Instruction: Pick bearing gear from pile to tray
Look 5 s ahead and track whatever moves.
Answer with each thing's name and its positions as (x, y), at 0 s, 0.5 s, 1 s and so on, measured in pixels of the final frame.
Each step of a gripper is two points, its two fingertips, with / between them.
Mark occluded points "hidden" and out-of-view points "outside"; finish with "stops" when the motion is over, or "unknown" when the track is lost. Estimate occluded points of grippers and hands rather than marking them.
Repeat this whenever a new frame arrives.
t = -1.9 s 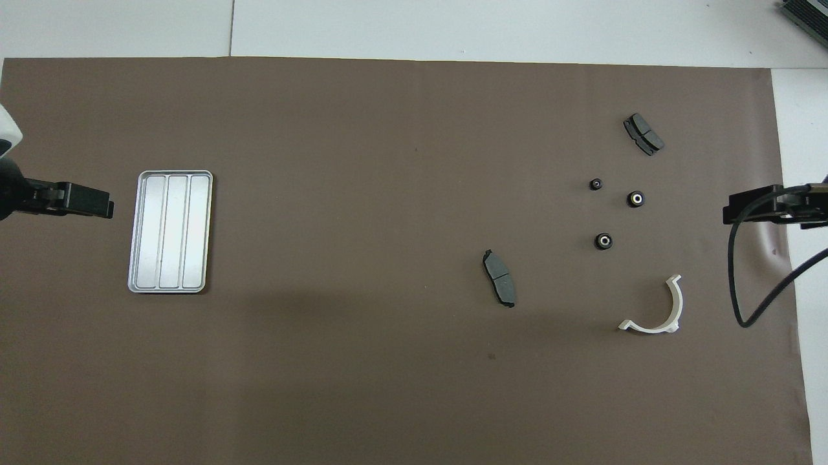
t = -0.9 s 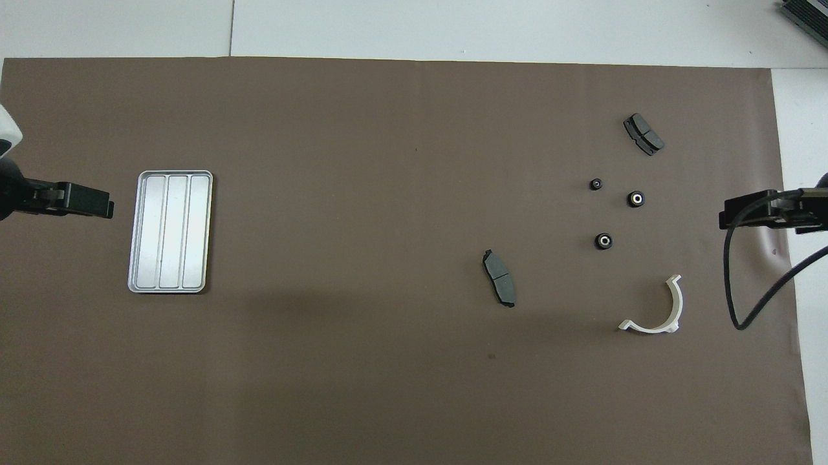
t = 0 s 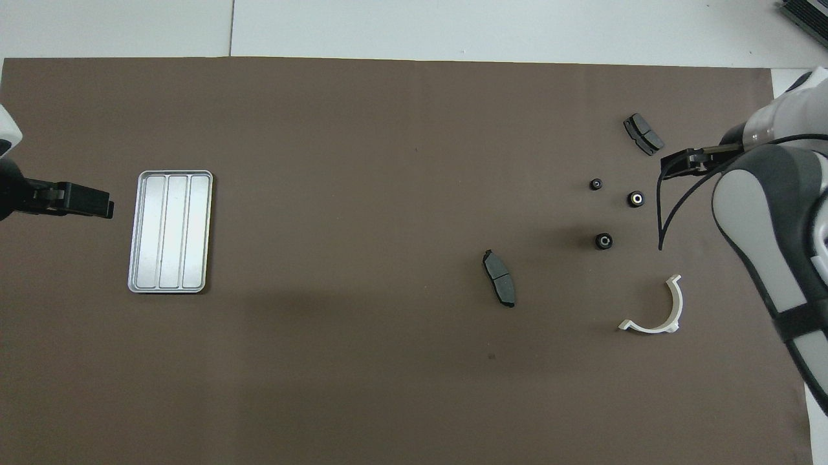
black bearing gear: (635, 199) (635, 199) (635, 199) (635, 199) (635, 199) (629, 192) hidden hidden hidden hidden (380, 273)
robot's left gripper: (101, 208)/(30, 204) (101, 208)/(30, 204) (101, 208)/(30, 204) (101, 208)/(30, 204) (101, 208)/(30, 204) (101, 208)/(30, 204) (101, 208)/(30, 204) (101, 208)/(30, 204) (102, 208)/(31, 205) (104, 208)/(33, 205) (164, 197)/(95, 201)
robot's right gripper: (722, 168)/(666, 171) (676, 171)/(631, 185) (659, 186)/(622, 203) (654, 188)/(621, 204) (644, 188)/(630, 194) (637, 181)/(622, 186) (582, 183)/(564, 184) (455, 226)/(437, 223) (394, 259)/(378, 255) (392, 267)/(373, 263) (448, 229)/(400, 217)

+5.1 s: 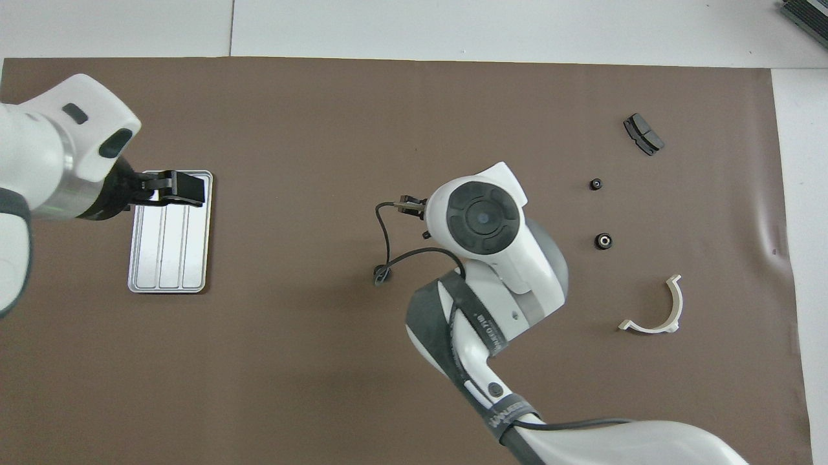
black bearing gear: (380, 273) (380, 273) hidden hidden hidden hidden hidden (185, 204) (171, 232) (171, 245) (172, 245)
robot's left gripper: (191, 196)/(122, 201) (348, 206)/(291, 211) (410, 231)/(364, 237) (405, 249)/(361, 257) (396, 263)/(360, 269) (390, 266)/(371, 269) (369, 236)/(352, 241) (215, 190)/(197, 195) (164, 232)/(146, 234) (178, 230)/(134, 233) (209, 200)/(159, 205)
robot's right gripper: (467, 219)/(418, 207) (597, 180)/(546, 184) (637, 199)/(595, 215) (629, 225)/(590, 241) (618, 232)/(589, 245) (611, 234)/(594, 242) (608, 225)/(593, 229) (625, 192)/(606, 194) (510, 209)/(490, 207) (419, 245)/(401, 241) (411, 259)/(394, 256)

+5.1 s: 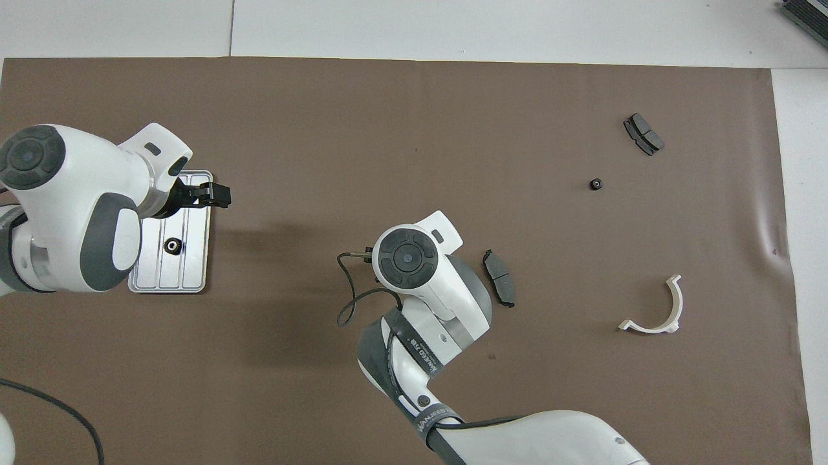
black bearing gear: hidden (404, 265) (404, 265) (404, 265) hidden hidden hidden hidden (181, 209) (169, 214) (182, 213)
robot's left gripper: (220, 198)/(171, 204) (288, 189)/(240, 202) (365, 209)/(319, 220) (413, 239)/(372, 245) (421, 258)/(385, 263) (421, 264)/(392, 268) (413, 264)/(397, 266) (315, 187)/(298, 193) (201, 199)/(183, 202) (170, 211)/(152, 213) (182, 212)/(160, 213)
robot's right gripper: (412, 260)/(395, 258) (446, 241)/(400, 230) (563, 183)/(513, 178) (626, 170)/(580, 173) (623, 169)/(580, 175) (617, 179)/(577, 187) (607, 182)/(586, 186) (602, 183)/(591, 185) (604, 169)/(592, 170) (520, 190)/(507, 189) (433, 227)/(421, 225)

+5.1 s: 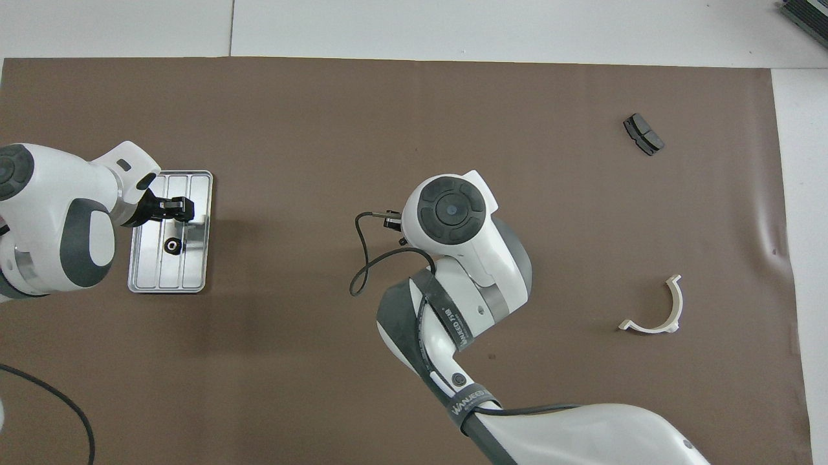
small black bearing gear: hidden hidden hidden (411, 251) hidden hidden hidden hidden hidden hidden (221, 176)
robot's left gripper: (185, 210)/(157, 212) (222, 192)/(178, 198) (306, 179)/(261, 191) (392, 220)/(352, 227) (422, 243)/(390, 246) (422, 240)/(395, 243) (425, 248)/(399, 250) (423, 250)/(401, 252) (418, 250)/(406, 251) (374, 201)/(362, 204) (221, 173)/(209, 176)
robot's right gripper: (428, 230)/(416, 227) (415, 245)/(404, 242) (436, 237)/(402, 229) (551, 184)/(500, 173) (664, 196)/(607, 189) (757, 217)/(695, 210) (813, 224)/(742, 217) (818, 240)/(744, 232) (812, 240)/(738, 233) stops

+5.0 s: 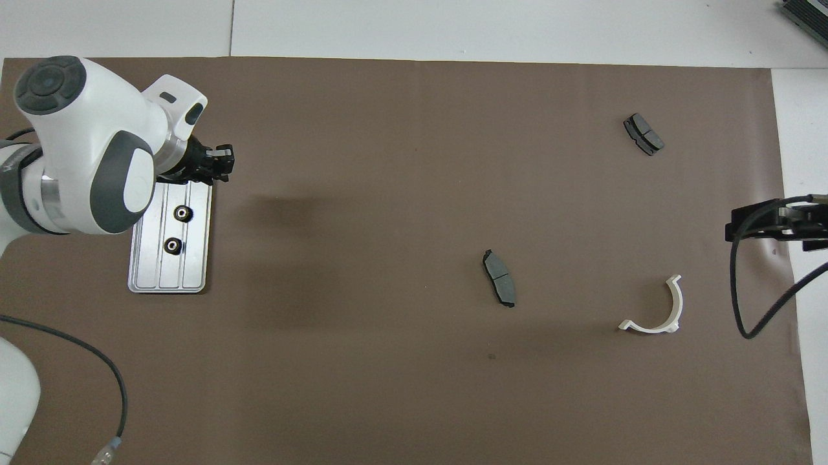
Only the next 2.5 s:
small black bearing gear: (221, 176) (149, 214) (157, 225) stops
robot's left gripper: (221, 173)/(209, 176) (147, 210)/(135, 212) (158, 219)/(126, 223) (120, 190)/(64, 195) (76, 210)/(7, 212) (55, 231)/outside

